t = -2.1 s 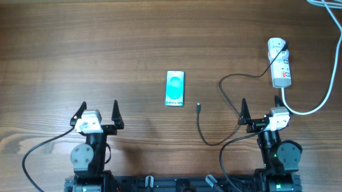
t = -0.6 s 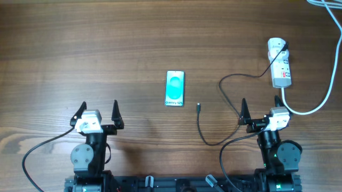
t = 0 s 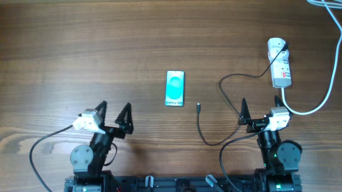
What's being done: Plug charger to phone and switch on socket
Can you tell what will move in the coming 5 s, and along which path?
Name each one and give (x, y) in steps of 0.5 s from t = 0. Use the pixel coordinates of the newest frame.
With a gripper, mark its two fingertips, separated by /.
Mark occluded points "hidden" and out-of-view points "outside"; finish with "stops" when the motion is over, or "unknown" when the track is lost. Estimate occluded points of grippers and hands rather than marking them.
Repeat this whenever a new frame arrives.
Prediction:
robot's left gripper: (105, 102)/(128, 104) (96, 91)/(118, 99) (93, 70)/(121, 66) (135, 91)/(163, 87) (152, 70)/(181, 70) (159, 80)/(184, 78) (163, 85)/(187, 85) (165, 83)/(189, 84) (165, 86)/(188, 87) (164, 88)/(187, 89) (166, 89)/(184, 90)

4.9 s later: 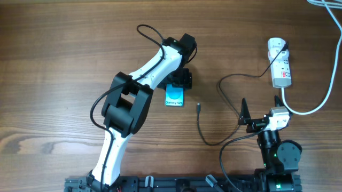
blue-screen Galaxy phone: (175, 89) (174, 89) (180, 90) (180, 79) (180, 67) (177, 56) (170, 55) stops
robot's left gripper: (166, 89)/(185, 90) (167, 89)/(183, 90) (171, 90)/(189, 89) (180, 84)/(193, 73) (183, 73)/(189, 54) (177, 64)/(179, 44) (169, 62)/(170, 41) stops

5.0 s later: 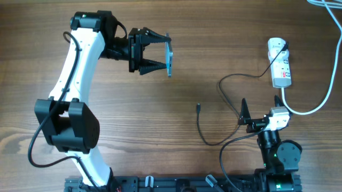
robot's right gripper: (244, 99)/(274, 96) (244, 99)/(274, 96) (244, 99)/(274, 96) (244, 99)/(274, 96) (240, 99)/(250, 101) (240, 100)/(250, 100) (220, 87)/(237, 90) (181, 86)/(214, 77) (156, 69)/(188, 62) (158, 56)/(179, 53) (162, 56)/(176, 54)

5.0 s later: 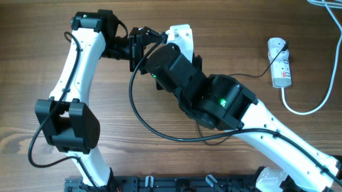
blue-screen Galaxy phone: (170, 54) (170, 54) (170, 54) (172, 54) (174, 54) (176, 54) (177, 54) (174, 54) (174, 54) (171, 53) (163, 52)
robot's left gripper: (169, 63)/(170, 41) (169, 63)/(170, 41) (169, 63)/(170, 41) (169, 63)/(169, 40) (169, 67)/(170, 34) (169, 60)/(169, 42) (169, 56)/(169, 46) (169, 53)/(169, 49) (169, 55)/(169, 47) (169, 51)/(169, 50) (164, 51)/(164, 51)
robot's right gripper: (162, 56)/(176, 54) (164, 55)/(173, 54) (167, 55)/(171, 54) (170, 54)/(172, 54) (173, 50)/(175, 51) (181, 52)/(182, 54) (181, 54)/(181, 56) (178, 54)/(179, 56) (178, 55)/(178, 56) (177, 54)/(178, 56) (200, 31)/(218, 61)

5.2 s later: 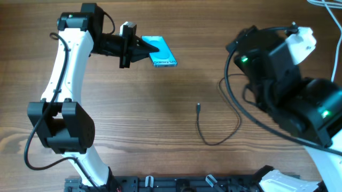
blue-screen Galaxy phone: (159, 51) (148, 59) (136, 67) stops
robot's left gripper: (158, 52)/(158, 51) (138, 64)/(138, 64) (130, 68)/(131, 68) (135, 68)/(135, 68) stops
robot's right gripper: (242, 34)/(267, 60) (209, 85)/(239, 90) (198, 109)/(212, 110) (194, 112)/(207, 113) (195, 116)/(206, 117) (195, 115)/(203, 115) (197, 113)/(201, 114) stops

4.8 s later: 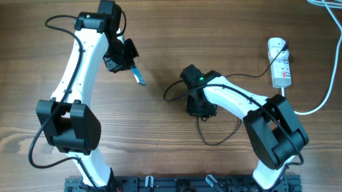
blue-screen Galaxy phone: (135, 69) (135, 69) (145, 56) (167, 58) (189, 59) (157, 62) (122, 67) (109, 70) (105, 72) stops
black charger cable: (231, 101) (230, 101) (230, 101) (225, 96) (220, 92) (219, 91) (219, 91) (219, 91) (219, 92) (220, 93) (222, 95)
robot's left gripper: (133, 68)/(133, 68) (133, 68)/(133, 68) (144, 56)/(145, 56) (171, 53)/(171, 53) (191, 62)/(191, 62) (158, 62)/(158, 62) (118, 65)/(118, 65) (103, 69)/(103, 69) stops
robot's right gripper: (197, 115)/(200, 115) (197, 114)/(197, 114) (196, 112)/(197, 112) (193, 111)/(193, 111) (193, 112)/(193, 112) (183, 114)/(200, 113) (164, 99)/(189, 97) (160, 95)/(170, 95) (162, 98)/(169, 98) (165, 105)/(168, 105) (184, 121)/(184, 121)

